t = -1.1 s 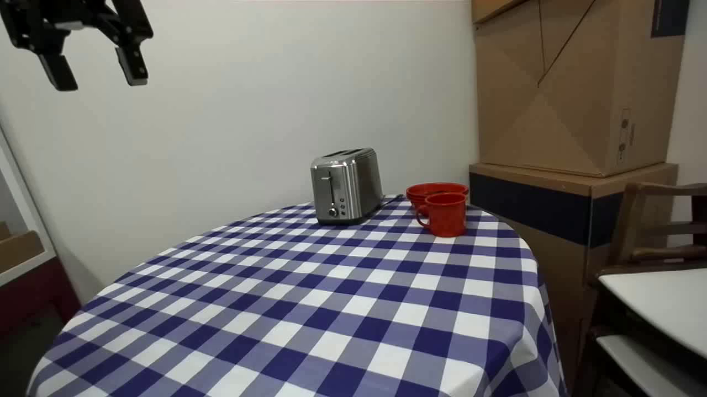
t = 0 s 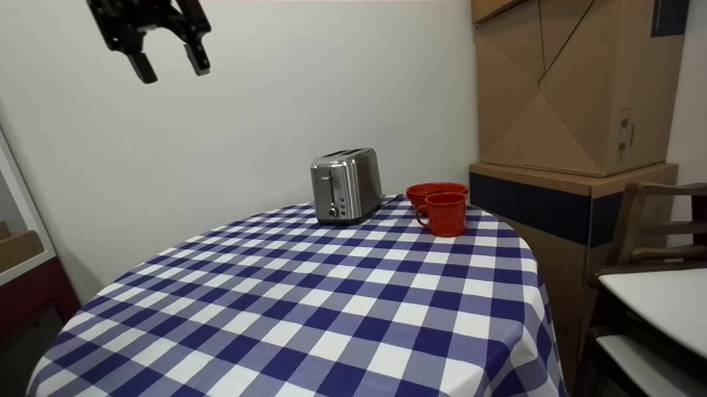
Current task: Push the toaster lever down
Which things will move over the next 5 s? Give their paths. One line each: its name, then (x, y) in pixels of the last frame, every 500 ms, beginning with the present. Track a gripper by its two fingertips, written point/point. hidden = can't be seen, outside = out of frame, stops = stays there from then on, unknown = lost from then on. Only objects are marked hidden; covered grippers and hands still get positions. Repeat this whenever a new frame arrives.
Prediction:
toaster lever: (326, 179) (326, 179) (326, 179) (326, 179) (326, 179) (326, 179) (326, 181) (328, 190) (329, 197) stops
gripper: (206, 75)/(158, 83) (277, 97)/(240, 103) (304, 115)/(272, 122) (316, 142)/(295, 147) (317, 158)/(313, 159) (322, 164)/(320, 165) (324, 177)/(323, 178) (325, 190)/(325, 190) (326, 202)/(325, 202) (326, 197)/(326, 197) (304, 164)/(303, 164)

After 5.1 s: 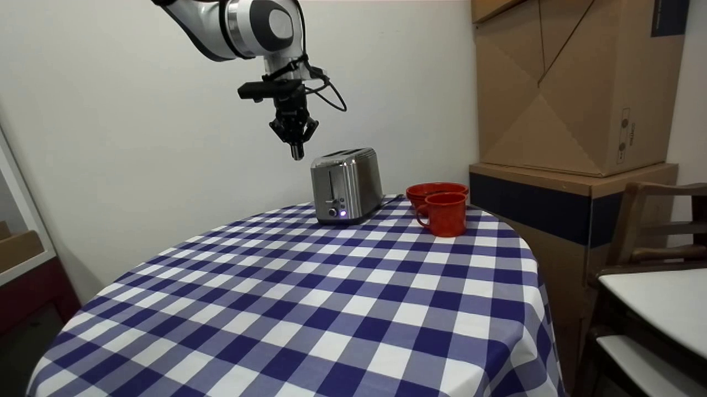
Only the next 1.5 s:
gripper: (301, 161)/(300, 161) (281, 161)/(280, 161) (278, 142)/(260, 144) (305, 150)/(266, 154)

